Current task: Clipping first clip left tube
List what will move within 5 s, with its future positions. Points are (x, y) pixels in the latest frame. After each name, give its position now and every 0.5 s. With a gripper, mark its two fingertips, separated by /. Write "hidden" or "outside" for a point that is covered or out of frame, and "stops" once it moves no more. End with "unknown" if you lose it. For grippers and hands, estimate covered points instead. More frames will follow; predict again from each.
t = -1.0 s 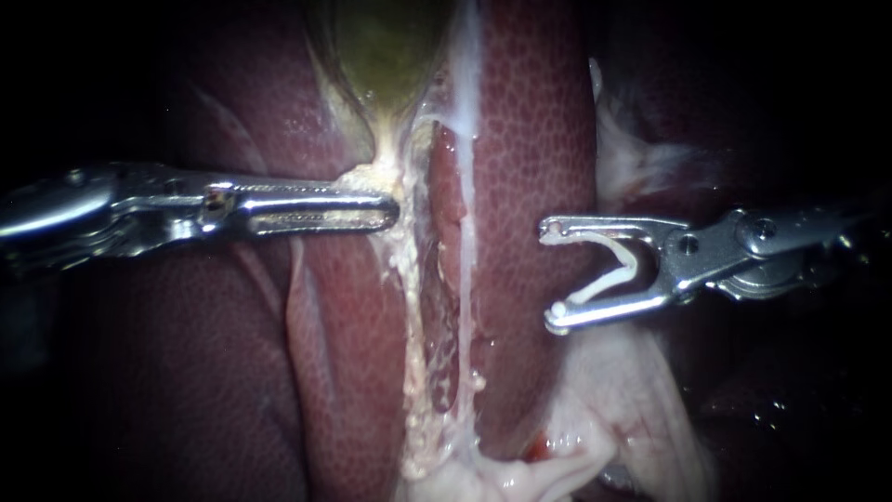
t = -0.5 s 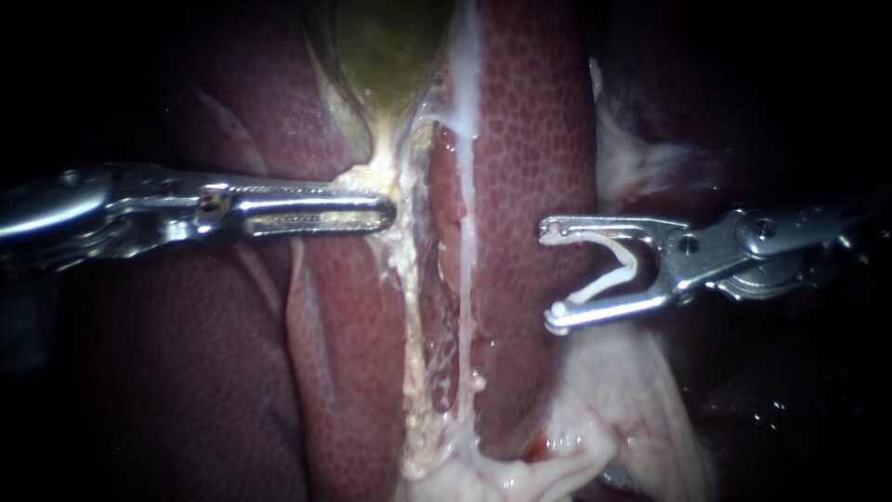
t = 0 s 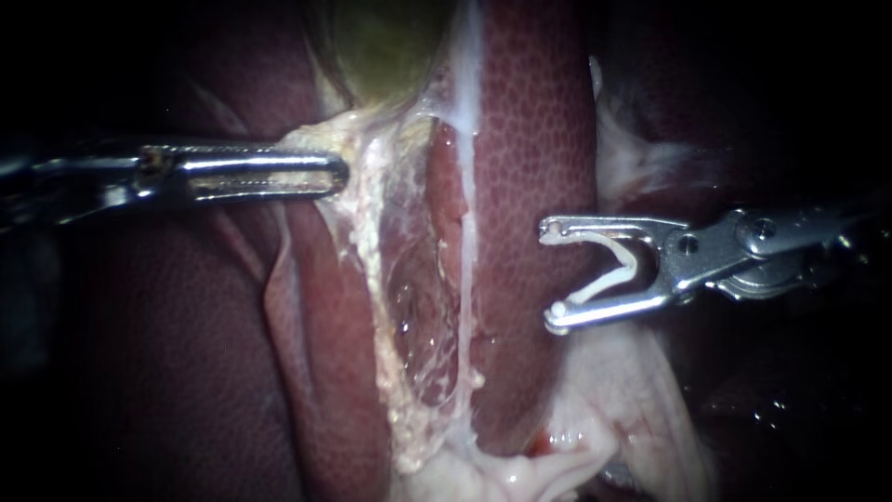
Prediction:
white surgical clip: (596, 269) (592, 268) (537, 286) (468, 314) (426, 329) (403, 334) (393, 349) (382, 372) (368, 389) (365, 379) (355, 364)
cream-coloured cystic duct: (375, 291) (358, 283) stops
left gripper: (347, 172)/(344, 180) (319, 154)/(316, 164) (315, 152)/(313, 162) (318, 155)/(315, 164) (320, 157)/(318, 165) (322, 158)/(319, 166) (322, 160)/(319, 168) (323, 160)/(320, 168) (326, 159)/(323, 167) stops
right gripper: (542, 230)/(548, 322) (538, 229)/(542, 321) (487, 246)/(491, 338) (421, 277)/(424, 362) (380, 293)/(378, 373) (361, 295)/(354, 376) (354, 310)/(348, 394) (340, 336)/(341, 417) (321, 358)/(332, 436) (315, 351)/(329, 424) (308, 365)/(309, 382)

